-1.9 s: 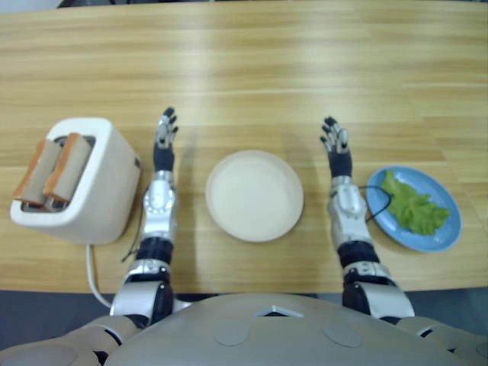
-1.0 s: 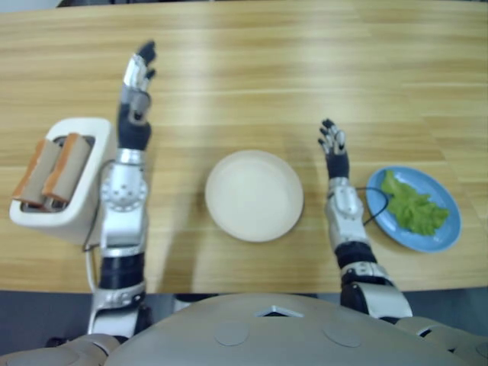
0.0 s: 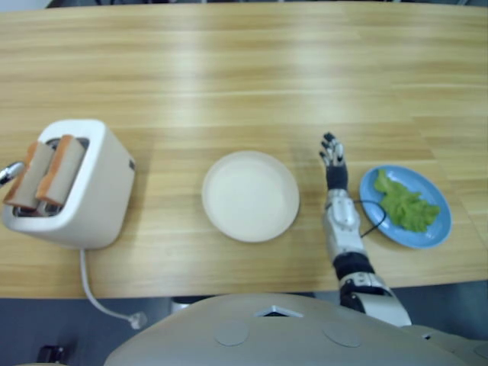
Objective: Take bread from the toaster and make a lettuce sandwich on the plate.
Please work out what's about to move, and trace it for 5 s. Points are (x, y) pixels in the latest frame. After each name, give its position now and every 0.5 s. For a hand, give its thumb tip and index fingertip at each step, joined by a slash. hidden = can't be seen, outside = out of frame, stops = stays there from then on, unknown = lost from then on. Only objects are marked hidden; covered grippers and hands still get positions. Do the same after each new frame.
bread slice: (36, 181) (36, 184) (38, 183) (37, 184) (37, 182) (37, 180) (37, 177) (40, 157) (47, 109) (54, 61) (201, 131)
left robot hand: (22, 165)/(0, 133) (40, 176)/(0, 141) (41, 174)/(6, 149) (40, 181)/(23, 164) (33, 170)/(15, 154) (33, 177)/(14, 160) (34, 189)/(16, 171) (31, 175)/(15, 159) (21, 124)/(9, 112) (10, 72)/(3, 65) (171, 130)/(160, 122)
right robot hand: (339, 157)/(329, 134) (343, 160)/(332, 136) (347, 163)/(335, 141) (346, 165)/(335, 143) (346, 166)/(335, 144) (346, 167)/(335, 146) stops

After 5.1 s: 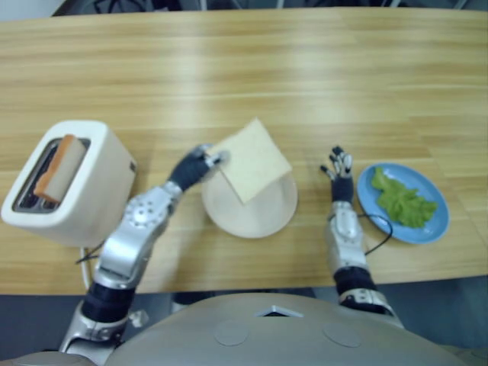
bread slice: (249, 161) (246, 194) stops
green lettuce leaf: (403, 201) (405, 201) (409, 201) (411, 203) (413, 206) (409, 202) (409, 208) (407, 230) (390, 230) stops
beige plate: (249, 194) (239, 191) (235, 190) stops
blue plate: (403, 203) (405, 203) (408, 204) (409, 205) (413, 208) (410, 204) (410, 204) (406, 224) (400, 224) stops
left robot hand: (226, 156)/(213, 147) (230, 188)/(223, 175) (238, 189)/(225, 162) (219, 173)/(200, 130) (194, 183)/(178, 161) (180, 181)/(169, 162) (179, 185)/(168, 167) (180, 188)/(168, 170) (179, 191)/(167, 173) (179, 194)/(167, 176) (178, 196)/(165, 178)
right robot hand: (348, 167)/(337, 148) (348, 166)/(336, 147) (350, 168)/(337, 147) (359, 170)/(357, 145) (390, 172)/(411, 140) (389, 213)/(412, 189) (398, 219)/(412, 198) (412, 220)/(411, 207) (393, 213)/(413, 190) (387, 197)/(412, 168) (361, 230)/(380, 200)

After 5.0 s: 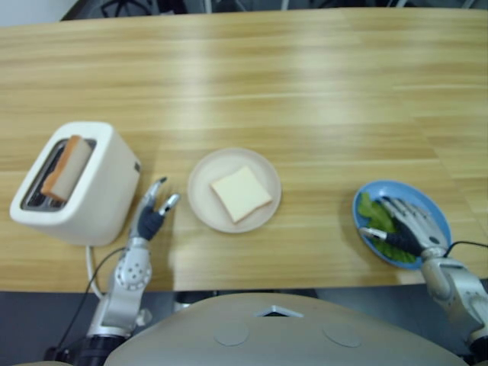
green lettuce leaf: (393, 232) (399, 231) (409, 232) (418, 215) (414, 172) (290, 137) (233, 172) (236, 176) (240, 179) (242, 179) (244, 175)
blue plate: (402, 225) (410, 228) (415, 233) (421, 239) stops
right robot hand: (361, 230)/(380, 200) (375, 232)/(394, 204) (393, 229)/(402, 205) (412, 213)/(407, 191) (413, 178)/(409, 156) (289, 144)/(281, 120) (231, 178)/(223, 158) (227, 186)/(224, 160) (223, 194)/(225, 162) (230, 188)/(235, 149) (244, 172)/(253, 127)

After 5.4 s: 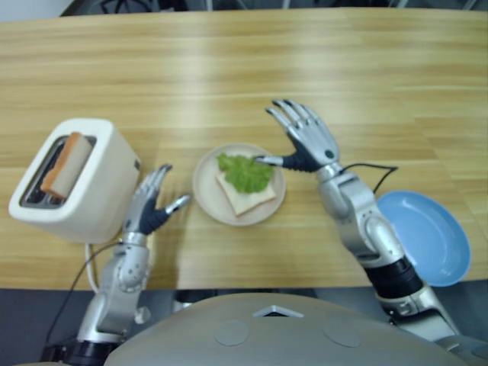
bread slice: (246, 188) (244, 188) (243, 188) (243, 188) (242, 188) (242, 188) (243, 188) (243, 188) (242, 186) (239, 180) (239, 179)
bread slice: (70, 171) (68, 172) (66, 172) (64, 171) (52, 165) (19, 124) (93, 81) (222, 165) (241, 184) (241, 176) (246, 172)
green lettuce leaf: (246, 172) (244, 172) (243, 172) (243, 172) (241, 172) (242, 172) (243, 172) (243, 172) (242, 170) (236, 165) (236, 163)
beige plate: (239, 185) (238, 185) (236, 185) (236, 185) (234, 185) (236, 185) (236, 185) (237, 184) (236, 183) (232, 178) (232, 177)
left robot hand: (190, 197)/(171, 166) (105, 169)/(70, 133) (73, 174)/(31, 139) (82, 194)/(46, 164) (45, 181)/(24, 163) (0, 130)/(0, 111) (46, 88)/(29, 79) (200, 154)/(190, 143) (225, 172)/(215, 161) (223, 165)/(214, 156) (227, 161)/(215, 154)
right robot hand: (255, 159)/(267, 110) (263, 174)/(277, 133) (269, 183)/(284, 147) (270, 186)/(287, 149) (273, 188)/(289, 151) (271, 189)/(288, 153) (270, 189)/(287, 155) (285, 181)/(304, 148) (293, 179)/(313, 145) (284, 187)/(300, 151) (262, 207)/(269, 165)

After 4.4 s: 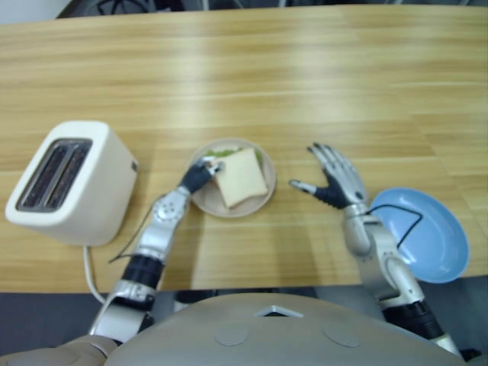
bread slice: (239, 181) (239, 179) (240, 179) (241, 178) (240, 177) (238, 177) (241, 176) (244, 176) (246, 175) (246, 168) (242, 151)
bread slice: (239, 178) (246, 172) (243, 173) (240, 174) (240, 171) (240, 168) (241, 168) (244, 170) (246, 169) (245, 162) (241, 147)
green lettuce leaf: (236, 165) (236, 163) (237, 163) (238, 163) (235, 161) (232, 159) (234, 159) (238, 159) (239, 158) (239, 151) (237, 136)
beige plate: (232, 178) (232, 177) (232, 177) (233, 178) (231, 177) (230, 176) (232, 176) (236, 176) (238, 176) (238, 168) (235, 151)
left robot hand: (222, 165)/(213, 157) (227, 161)/(216, 154) (226, 160)/(214, 153) (225, 159)/(213, 153) (224, 163)/(210, 155) (224, 168)/(208, 157) (209, 166)/(190, 144) (189, 164)/(174, 132) (190, 199)/(188, 177) (202, 224)/(205, 211) (216, 201)/(216, 189)
right robot hand: (290, 182)/(308, 148) (263, 207)/(270, 165) (258, 208)/(263, 165) (252, 210)/(256, 164) (242, 219)/(241, 174) (231, 228)/(226, 184) (232, 228)/(226, 183) (260, 201)/(255, 150) (282, 211)/(277, 175) (275, 232)/(269, 217) (260, 204)/(256, 191)

